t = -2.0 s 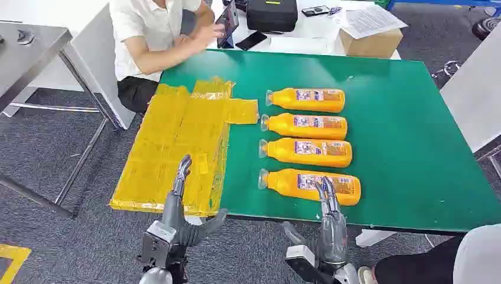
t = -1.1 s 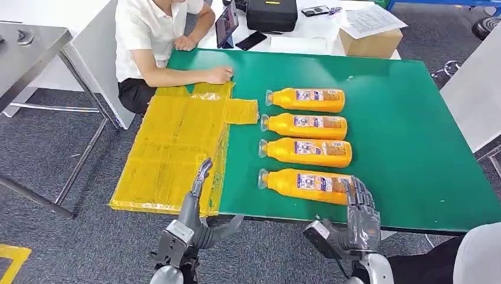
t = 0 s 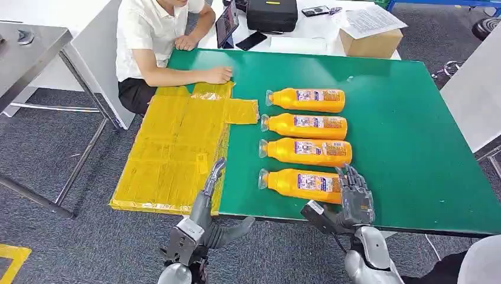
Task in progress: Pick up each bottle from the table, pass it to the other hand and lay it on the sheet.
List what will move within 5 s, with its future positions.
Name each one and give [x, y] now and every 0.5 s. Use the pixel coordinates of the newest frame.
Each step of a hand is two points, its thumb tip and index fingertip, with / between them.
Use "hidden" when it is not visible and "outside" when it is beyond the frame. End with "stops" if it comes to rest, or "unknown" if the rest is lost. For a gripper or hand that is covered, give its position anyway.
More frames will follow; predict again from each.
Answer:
orange detergent bottle: [312, 185] [312, 185] [312, 185] [310, 181] [297, 184] [284, 175] [260, 174] [228, 180] [196, 186] [185, 173] [207, 164]
left robot hand: [253, 219]/[224, 159] [256, 225]/[231, 165] [263, 228]/[239, 167] [264, 225]/[242, 162] [239, 198]/[201, 148] [223, 202]/[193, 161] [222, 205]/[197, 166] [229, 202]/[203, 161] [236, 200]/[210, 156] [220, 189]/[190, 161] [216, 185]/[193, 150]
right robot hand: [321, 206]/[338, 168] [323, 206]/[337, 168] [322, 206]/[336, 169] [324, 202]/[336, 169] [318, 201]/[325, 174] [300, 202]/[310, 171] [279, 206]/[287, 170] [257, 212]/[258, 173] [235, 217]/[229, 176] [213, 229]/[222, 171] [239, 229]/[259, 179]
seated person's right-side hand: [182, 37]/[175, 43] [183, 38]/[177, 44] [184, 40]/[178, 46] [183, 41]/[177, 47] [181, 41]/[175, 46] [182, 39]/[176, 44] [179, 30]/[174, 33] [171, 16]/[170, 17] [164, 2]/[166, 0] [172, 4]/[174, 0] [182, 2]/[186, 0]

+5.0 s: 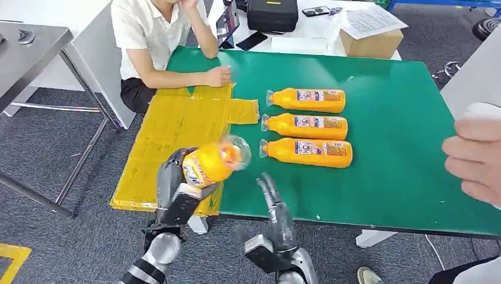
orange detergent bottle: [207, 164] [189, 169] [184, 164] [187, 166] [192, 174] [191, 174] [191, 164] [193, 118] [206, 90] [204, 88] [204, 86]
orange detergent bottle: [308, 152] [308, 152] [308, 152] [308, 152] [309, 157] [313, 177] [310, 178] [311, 177] [314, 169] [312, 164] [283, 167]
left robot hand: [216, 185]/[193, 150] [195, 184]/[183, 152] [192, 176]/[184, 148] [198, 179]/[190, 147] [216, 194]/[209, 153] [237, 186]/[222, 144] [256, 203]/[234, 151] [263, 210]/[240, 153] [263, 212]/[240, 154] [262, 212]/[237, 153] [254, 206]/[230, 158]
right robot hand: [239, 229]/[259, 179] [326, 200]/[352, 155] [333, 193]/[354, 150] [327, 195]/[347, 153] [312, 200]/[334, 154] [292, 203]/[314, 154] [319, 202]/[334, 163] [323, 202]/[333, 163] [326, 194]/[337, 160] [326, 190]/[336, 162] [294, 198]/[305, 166]
seated person's left-side hand: [227, 67]/[231, 72] [237, 69]/[243, 74] [247, 86]/[252, 92] [248, 89]/[253, 97] [276, 139]/[277, 153] [276, 159]/[277, 170] [255, 144]/[252, 163] [226, 116]/[229, 130] [231, 102]/[233, 111] [227, 108]/[229, 115] [225, 109]/[229, 116]
seated person's right-side hand: [182, 2]/[186, 0] [194, 2]/[197, 0] [198, 7]/[203, 0] [197, 10]/[203, 1] [201, 8]/[206, 0] [200, 8]/[204, 0] [199, 5]/[203, 0] [194, 8]/[200, 0] [195, 11]/[200, 1] [189, 14]/[194, 1] [186, 13]/[191, 1]
human hand with red bracelet: [474, 119]/[456, 126] [435, 109]/[414, 118] [442, 109]/[423, 118] outside outside outside outside outside outside outside outside

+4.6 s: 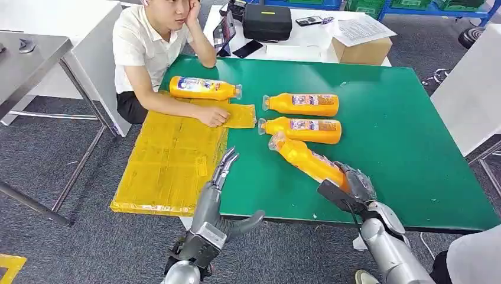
orange detergent bottle: [312, 163] [275, 168] [244, 170] [234, 168] [233, 173] [228, 176] [221, 178] [219, 176] [210, 171] [207, 169] [207, 155]
left robot hand: [262, 213]/[236, 152] [251, 205]/[228, 159] [244, 199]/[221, 165] [250, 201]/[218, 168] [249, 201]/[214, 171] [248, 201]/[212, 173] [247, 196]/[209, 172] [246, 193]/[207, 169] [234, 189]/[200, 163] [232, 189]/[196, 162] [222, 176]/[195, 144]
right robot hand: [326, 189]/[335, 162] [286, 200]/[298, 167] [252, 210]/[267, 173] [241, 217]/[260, 180] [241, 219]/[256, 183] [242, 218]/[247, 174] [240, 213]/[238, 170] [237, 209]/[237, 169] [223, 213]/[229, 163] [218, 216]/[235, 158] [249, 209]/[265, 156]

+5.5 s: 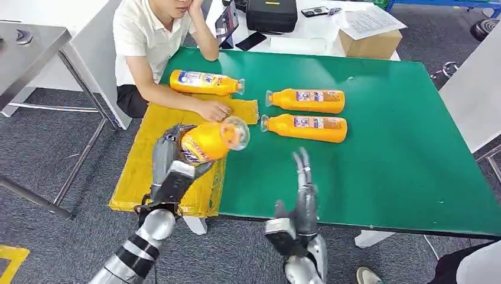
orange detergent bottle: [207, 142] [199, 152] [197, 160] [200, 166] [203, 172] [204, 173] [204, 173] [204, 173] [199, 147] [195, 121] [191, 95]
orange detergent bottle: [305, 127] [305, 127] [305, 127] [305, 127] [305, 127] [305, 127] [312, 145] [312, 179] stops
left robot hand: [212, 162]/[193, 126] [207, 167]/[199, 134] [208, 174]/[206, 140] [212, 182]/[215, 144] [216, 189]/[223, 148] [218, 191]/[225, 147] [247, 169]/[222, 118] [243, 173]/[193, 117] [248, 185]/[203, 127] [252, 197]/[214, 137] [257, 209]/[225, 147]
right robot hand: [279, 202]/[296, 153] [340, 194]/[368, 147] [362, 190]/[393, 143] [357, 188]/[385, 141] [352, 186]/[378, 139] [344, 186]/[369, 140] [302, 201]/[330, 146] [308, 206]/[333, 155] [316, 204]/[338, 157] [324, 202]/[344, 159] [332, 201]/[349, 161]
seated person's left-side hand: [226, 104]/[230, 111] [225, 104]/[228, 111] [223, 104]/[227, 110] [222, 103]/[226, 110] [221, 103]/[226, 110] [254, 103]/[258, 114] [277, 138]/[274, 152] [276, 164]/[276, 174] [253, 153]/[254, 162] [230, 143]/[232, 151] [207, 132]/[210, 139]
seated person's right-side hand: [189, 7]/[193, 0] [190, 7]/[194, 0] [191, 7]/[195, 0] [192, 7]/[196, 0] [192, 8]/[196, 0] [195, 8]/[199, 0] [199, 8]/[203, 0] [202, 9]/[205, 0] [199, 9]/[203, 0] [197, 10]/[201, 0] [194, 10]/[199, 0]

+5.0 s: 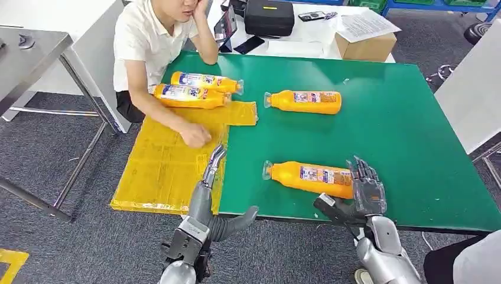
orange detergent bottle: [312, 178] [313, 178] [312, 173] [312, 168] [301, 158] [295, 164] [267, 171] [240, 177] [233, 185] [239, 187] [237, 188]
left robot hand: [257, 209]/[225, 147] [252, 211]/[220, 151] [255, 214]/[224, 153] [257, 216]/[228, 155] [254, 213]/[224, 155] [250, 210]/[219, 155] [252, 208]/[218, 161] [254, 205]/[218, 167] [254, 202]/[211, 174] [254, 203]/[214, 177] [252, 204]/[213, 178]
right robot hand: [332, 201]/[349, 161] [323, 197]/[324, 158] [323, 192]/[330, 151] [325, 185]/[337, 151] [312, 188]/[323, 159] [300, 198]/[315, 168] [272, 210]/[286, 174] [243, 223]/[258, 180] [238, 227]/[252, 187] [238, 226]/[259, 190] [236, 226]/[259, 190]
seated person's left-side hand: [207, 132]/[210, 139] [212, 125]/[214, 131] stops

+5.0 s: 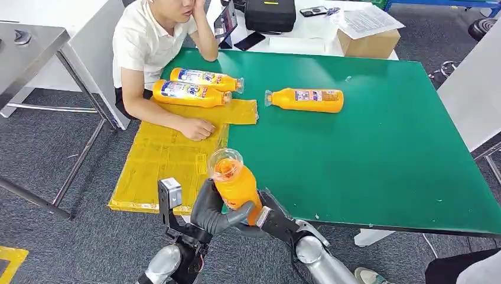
orange detergent bottle: [237, 188] [211, 175] [197, 163] [201, 159] [205, 155] [203, 158] [199, 164] [197, 159] [196, 155] [192, 136] [188, 121]
orange detergent bottle: [307, 100] [307, 100] [307, 100] [307, 100] [307, 100] [306, 105] [303, 122] [303, 165] [311, 177] stops
left robot hand: [252, 204]/[213, 178] [229, 187]/[187, 165] [215, 175]/[180, 153] [217, 174]/[197, 148] [219, 174]/[215, 143] [219, 176]/[219, 145] [216, 181]/[216, 150] [209, 185]/[221, 145] [220, 190]/[228, 145] [238, 204]/[231, 151] [253, 216]/[233, 155]
right robot hand: [236, 226]/[259, 190] [243, 212]/[268, 170] [259, 200]/[282, 156] [280, 196]/[297, 157] [300, 192]/[313, 157] [309, 190]/[319, 157] [310, 189]/[320, 156] [309, 191]/[320, 158] [305, 196]/[316, 161] [278, 216]/[294, 170] [257, 232]/[276, 177]
seated person's left-side hand: [211, 123]/[214, 129] [210, 123]/[214, 129] [223, 116]/[227, 123] [246, 105]/[250, 111] [268, 94]/[273, 100] [278, 94]/[281, 102] [279, 110]/[278, 119] [276, 149]/[273, 159] [275, 157]/[268, 166] [251, 140]/[243, 148] [233, 126]/[222, 134]
human hand with red bracelet: outside outside outside outside [499, 98]/[488, 107] [495, 95]/[483, 107] [490, 91]/[477, 107] outside outside outside outside

